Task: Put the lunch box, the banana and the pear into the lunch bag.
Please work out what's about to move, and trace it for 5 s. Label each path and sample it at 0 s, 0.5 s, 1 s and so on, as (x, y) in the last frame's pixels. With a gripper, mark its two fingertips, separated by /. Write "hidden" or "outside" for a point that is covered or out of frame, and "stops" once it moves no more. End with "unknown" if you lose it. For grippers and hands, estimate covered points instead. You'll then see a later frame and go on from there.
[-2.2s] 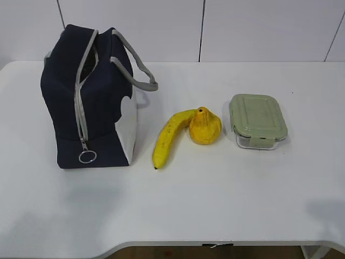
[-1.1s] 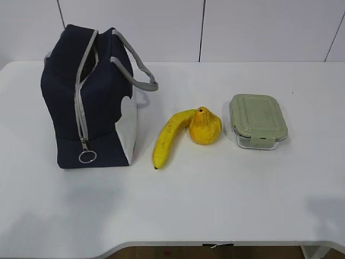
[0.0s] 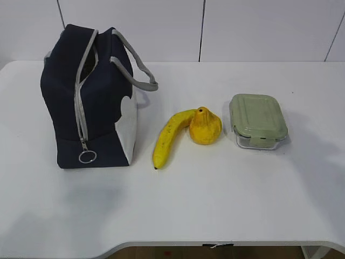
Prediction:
robot's right gripper: outside (329, 64)/outside (286, 77)/(313, 84) (285, 83)/(304, 91) (283, 95)/(297, 105) (274, 108)/(288, 118) (272, 106)/(285, 117) (270, 106)/(283, 117) (266, 105)/(279, 117) (266, 109)/(277, 118) (266, 108)/(274, 116)

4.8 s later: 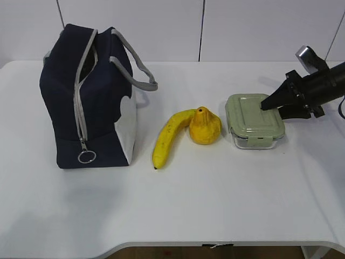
navy lunch bag: (89, 98) (89, 98) (89, 98) (89, 98) (89, 98) (89, 98) (89, 98) (88, 97) (89, 91) (93, 87) (95, 87)
green-lidded lunch box: (255, 120) (255, 120) (258, 118) (259, 104) (260, 101) (259, 101) (259, 101) (258, 99) (258, 84) (229, 54) (166, 39)
robot's left gripper: outside outside outside outside outside outside/(2, 38) (47, 46)/(68, 39) (64, 51)/(68, 50) (71, 43)/(72, 43) (82, 30)/(82, 30) (89, 32)/(89, 32)
robot's right gripper: (266, 108)/(275, 116) (266, 107)/(274, 115) (267, 104)/(276, 111) (270, 88)/(279, 97) (270, 86)/(279, 96) (270, 86)/(279, 96) (270, 86)/(279, 96) (269, 84)/(278, 94) (270, 71)/(278, 82) (252, 37)/(261, 51) (176, 4)/(187, 21)

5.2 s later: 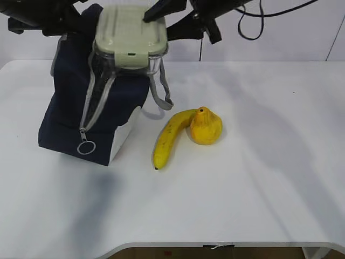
navy lunch bag: (95, 87) (98, 88) (88, 88) (88, 89) (88, 89) (90, 89) (89, 90) (80, 88) (79, 88) stops
green-lidded lunch box: (131, 39) (129, 66) (110, 77) (99, 91) (95, 95) (97, 101) (96, 108) (86, 108) (84, 109) (82, 109) (80, 109)
robot's left gripper: (91, 33)/(91, 33) (95, 30)/(95, 30) (97, 29)/(97, 29) (97, 30)/(97, 30) (98, 29)/(98, 29) (98, 29)/(98, 29) (80, 28)/(80, 28) (64, 35)/(64, 35) (59, 37)/(59, 37) (56, 39)/(56, 39) (52, 41)/(52, 41)
robot's right gripper: (150, 19)/(162, 35) (141, 50)/(153, 62) (106, 55)/(121, 64) (89, 78)/(104, 84) (85, 74)/(100, 81) (81, 68)/(101, 77) (91, 60)/(111, 64) (140, 32)/(162, 31) (166, 54)/(190, 51) (165, 86)/(191, 87) (158, 111)/(183, 115)

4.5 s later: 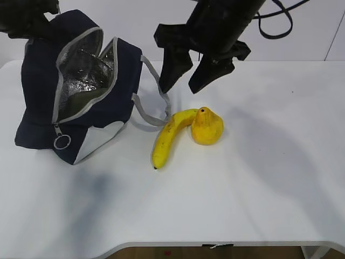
yellow banana: (170, 134) (170, 134) (170, 134) (170, 134) (170, 134) (170, 134) (171, 116) (173, 87) (158, 49) (122, 31) (105, 66)
robot's left gripper: (56, 39)/(56, 39) (52, 41)/(52, 41) (52, 41)/(52, 41) (52, 41)/(52, 41) (54, 40)/(54, 40) (54, 39)/(54, 39) (54, 39)/(54, 39) (54, 39)/(54, 39) (57, 39)/(57, 39) (66, 35)/(66, 35) (68, 36)/(68, 36)
robot's right gripper: (165, 88)/(191, 89) (157, 112)/(182, 116) (155, 134)/(179, 139) (154, 124)/(177, 130) (156, 134)/(178, 141) (154, 141)/(174, 148) (158, 143)/(171, 147) (157, 119)/(171, 121) (147, 46)/(163, 47) (105, 26)/(122, 31) (82, 78)/(97, 83)

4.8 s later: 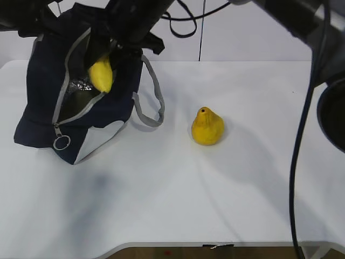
green-lidded lunch box: (82, 109) (84, 108) (87, 108) (89, 107) stops
yellow banana: (108, 59) (101, 76) (94, 94) (88, 111) stops
robot's left gripper: (67, 34)/(67, 34) (71, 36)/(71, 36) (76, 35)/(76, 35) stops
robot's right gripper: (91, 65)/(107, 70) (72, 78)/(87, 84) (68, 82)/(90, 89) (69, 26)/(91, 35) (84, 22)/(107, 29) (107, 46)/(128, 49) (175, 66)/(196, 60) (200, 103)/(218, 93) (199, 119)/(215, 108) (197, 123)/(212, 111) (201, 123)/(212, 114)

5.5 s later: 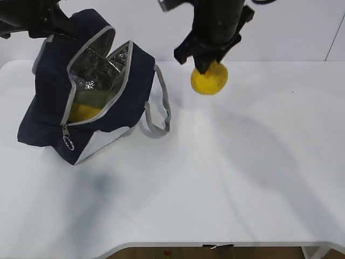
navy lunch bag: (85, 90) (86, 90) (88, 90) (90, 90) (90, 90) (89, 90) (89, 90) (88, 90) (87, 90) (91, 88) (139, 72)
green-lidded lunch box: (89, 107) (91, 107) (92, 107) (93, 106) (94, 106) (93, 106) (93, 106) (92, 106) (92, 106) (96, 105) (141, 84)
yellow banana: (88, 112) (89, 112) (90, 113) (92, 112) (92, 112) (91, 111) (91, 111) (91, 111) (91, 111) (95, 112) (144, 95)
yellow pear: (209, 76) (159, 46) (113, 61) (119, 93) (123, 101) (121, 100) (121, 100) (120, 100) (120, 100) (122, 96) (159, 71)
robot's left gripper: (78, 35)/(78, 35) (79, 34)/(80, 34) (80, 33)/(80, 33) (81, 33)/(81, 33) (81, 34)/(81, 34) (79, 34)/(79, 34) (79, 34)/(79, 34) (79, 34)/(79, 34) (80, 34)/(80, 34) (84, 34)/(84, 34) (125, 23)/(125, 23)
robot's right gripper: (204, 65)/(217, 56) (157, 31)/(171, 26) (107, 46)/(120, 43) (98, 51)/(122, 44) (145, 58)/(172, 55) (152, 51)/(175, 61) (145, 80)/(165, 90) (146, 79)/(158, 86) (140, 84)/(147, 89) (151, 77)/(152, 77) (179, 29)/(180, 29)

